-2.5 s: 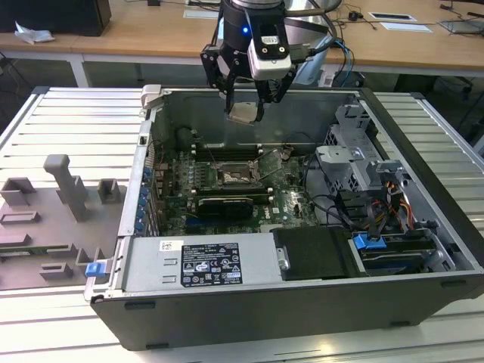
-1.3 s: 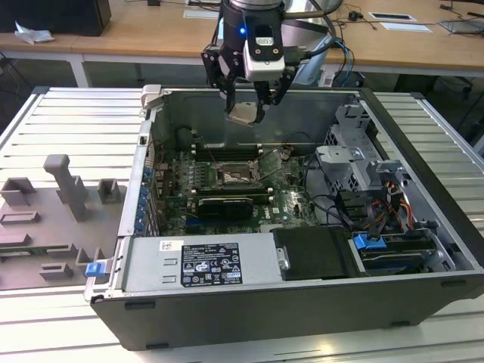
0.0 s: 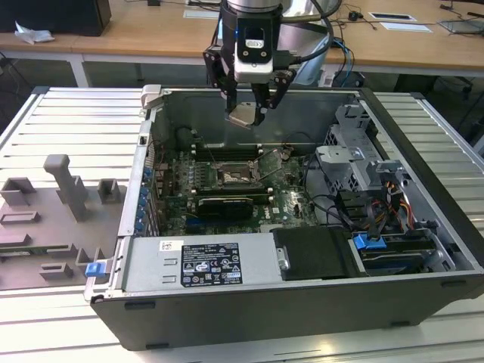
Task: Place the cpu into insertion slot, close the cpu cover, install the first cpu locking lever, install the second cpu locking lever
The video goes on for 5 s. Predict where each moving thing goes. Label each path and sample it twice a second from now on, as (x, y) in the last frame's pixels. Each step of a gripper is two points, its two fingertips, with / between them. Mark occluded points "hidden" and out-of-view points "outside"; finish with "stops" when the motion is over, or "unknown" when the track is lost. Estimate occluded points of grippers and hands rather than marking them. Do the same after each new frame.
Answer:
gripper: (257, 125)/(233, 115) (256, 126)/(234, 116) (256, 127)/(234, 116) (254, 128)/(234, 116) (254, 128)/(233, 116) (252, 129)/(233, 116) (251, 130)/(233, 117) (250, 130)/(233, 117) (249, 131)/(233, 117) stops

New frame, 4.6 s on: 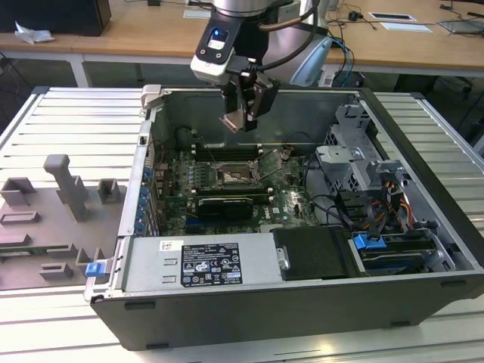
silver CPU chip: (238, 119) (237, 120) (236, 121) (235, 122) (234, 123) (234, 123) (234, 124) (234, 124) (234, 125) (234, 127) (234, 131)
gripper: (248, 132)/(232, 117) (246, 133)/(232, 118) (245, 133)/(231, 118) (243, 134)/(231, 118) (241, 135)/(231, 119) (240, 136)/(231, 120) (239, 137)/(231, 120) (238, 137)/(231, 121) (238, 137)/(231, 121) (238, 138)/(232, 121) (237, 143)/(232, 126)

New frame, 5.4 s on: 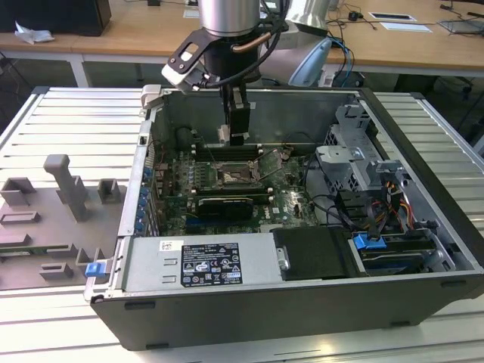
silver CPU chip: (234, 133) (233, 136) (234, 138) (236, 141) (237, 144) (237, 147) (237, 150) (237, 154) (237, 156) (237, 158) (237, 161)
gripper: (236, 147)/(232, 130) (236, 151)/(232, 134) (237, 151)/(233, 135) (240, 153)/(236, 137) (239, 157)/(235, 140) (238, 162)/(236, 145) (238, 165)/(236, 148) (238, 167)/(236, 150) (238, 170)/(236, 153) stops

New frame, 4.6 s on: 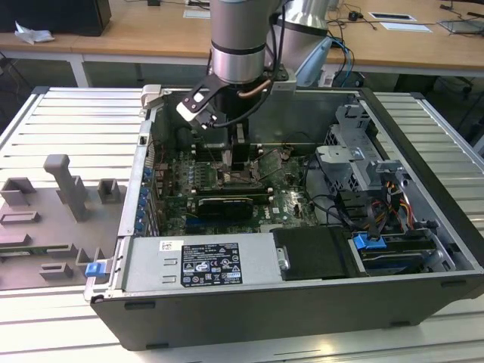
silver CPU chip: (237, 159) (237, 161) (237, 164) (237, 165) (237, 167) (237, 169) stops
gripper: (237, 171)/(235, 155) (237, 173)/(235, 157) (237, 176)/(234, 160) (237, 178)/(234, 162) (237, 180)/(235, 164) (237, 181)/(235, 166) stops

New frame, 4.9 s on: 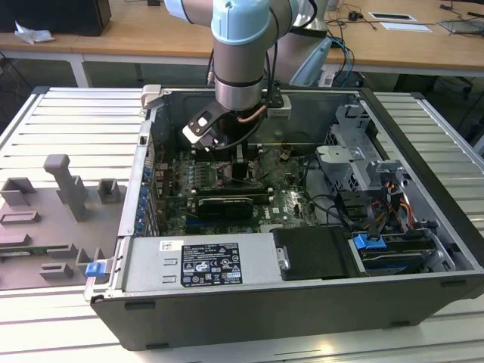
gripper: (237, 185)/(236, 169) (237, 185)/(235, 169) (237, 185)/(235, 169) (237, 186)/(235, 169) (237, 186)/(235, 167) (237, 184)/(235, 166) (237, 177)/(236, 171) (236, 173)/(236, 172) (236, 171)/(236, 171) (240, 171)/(240, 171) (242, 169)/(242, 169)

